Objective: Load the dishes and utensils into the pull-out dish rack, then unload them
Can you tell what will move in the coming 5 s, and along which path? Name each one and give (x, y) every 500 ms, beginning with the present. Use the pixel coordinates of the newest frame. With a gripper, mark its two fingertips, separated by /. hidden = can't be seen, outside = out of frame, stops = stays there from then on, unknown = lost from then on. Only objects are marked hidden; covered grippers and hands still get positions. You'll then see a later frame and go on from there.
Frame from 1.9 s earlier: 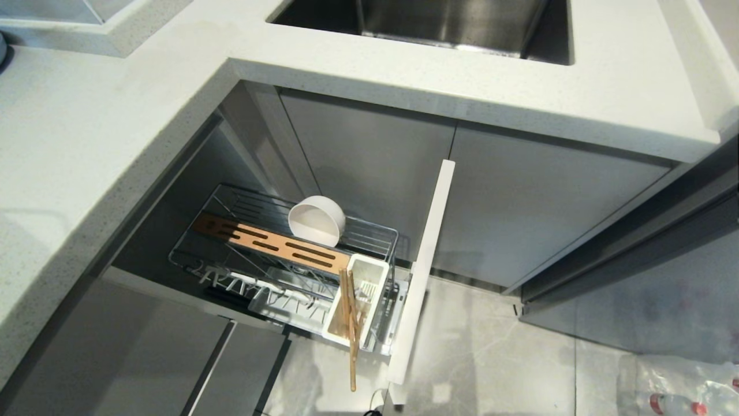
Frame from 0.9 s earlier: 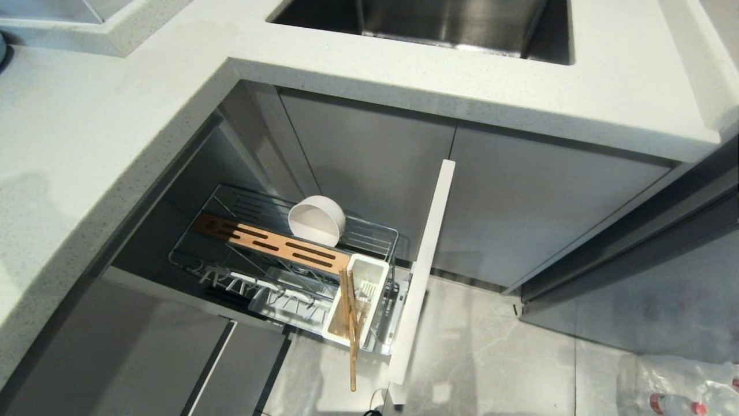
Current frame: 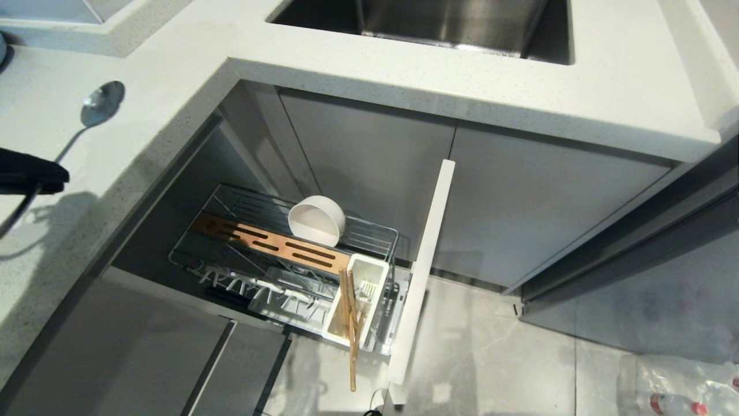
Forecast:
metal spoon: (61, 156) (161, 273) (255, 323) (303, 330) (320, 329) (332, 324) (321, 299) (316, 267) (345, 288) (363, 307) (366, 310)
robot's left gripper: (48, 175)/(49, 174) (156, 291)/(157, 290) (264, 337)/(265, 337) (314, 340)/(315, 339) (327, 337)/(328, 336) (337, 337)/(338, 337) (325, 310)/(326, 309) (318, 270)/(319, 269) (338, 272)/(339, 271) (341, 283)/(342, 282) (334, 272)/(335, 271)

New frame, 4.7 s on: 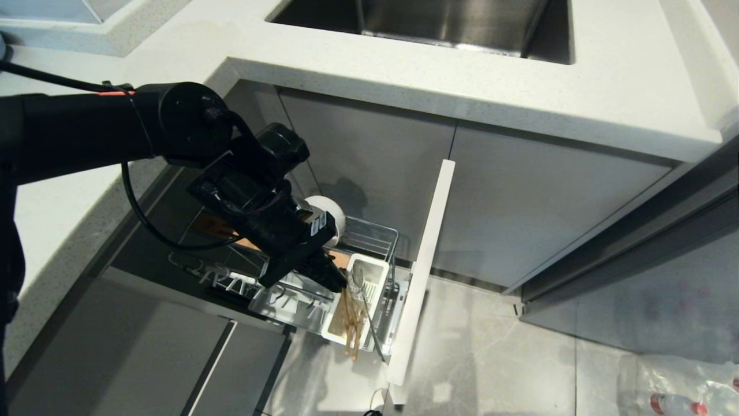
robot's left gripper: (341, 283)/(342, 283) (322, 255)/(323, 253) (228, 174)/(229, 173) (2, 114)/(5, 113) outside outside outside outside outside outside outside

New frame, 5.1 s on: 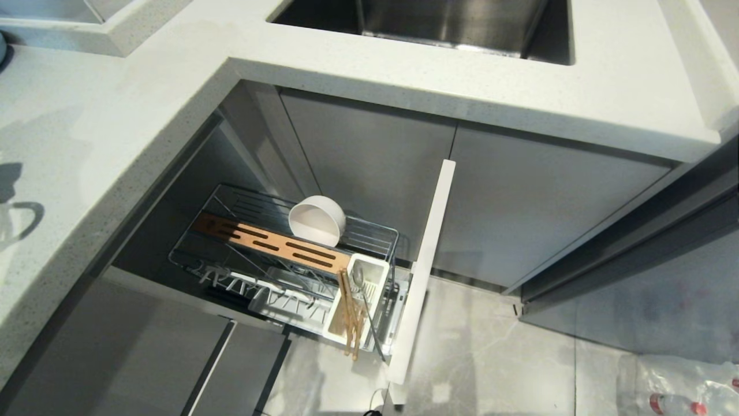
pink plate: hidden hidden hidden hidden (1, 99) (121, 156) (240, 213) (269, 238) (284, 259) (294, 251) (289, 252)
robot's left gripper: outside outside outside outside outside outside (212, 113)/(212, 110) (264, 176)/(265, 174) (257, 195)/(258, 193) (263, 197)/(264, 195) (258, 200)/(258, 198)

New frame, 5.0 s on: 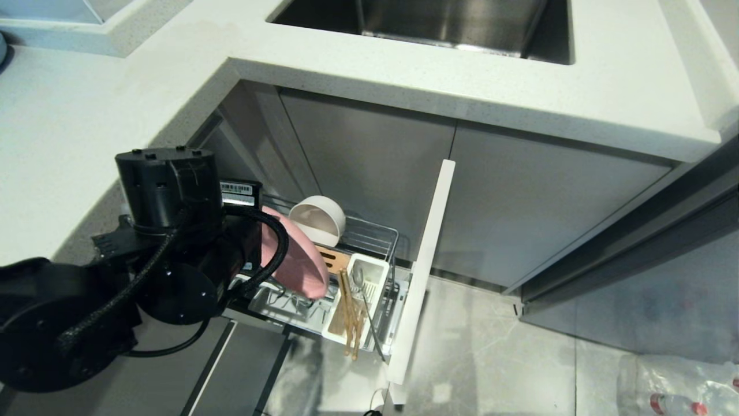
pink plate: (289, 252) (286, 256) (287, 251) (289, 248) (292, 252) (291, 258) (290, 263) stops
robot's left gripper: (258, 200)/(258, 198) (258, 204)/(258, 203) (258, 198)/(258, 196) (257, 197)/(257, 195) (262, 208)/(262, 207) (265, 221)/(265, 219) (266, 228)/(267, 227) (268, 235)/(269, 234) (267, 246)/(270, 230) (259, 263)/(268, 222) (243, 263)/(255, 206)

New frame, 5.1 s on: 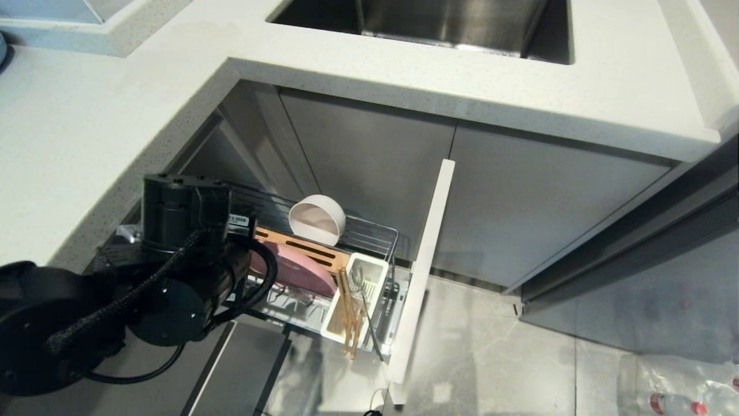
robot's left gripper: (242, 260)/(253, 206) (249, 225)/(249, 224) (155, 114)/(156, 112) outside outside outside outside outside outside outside outside

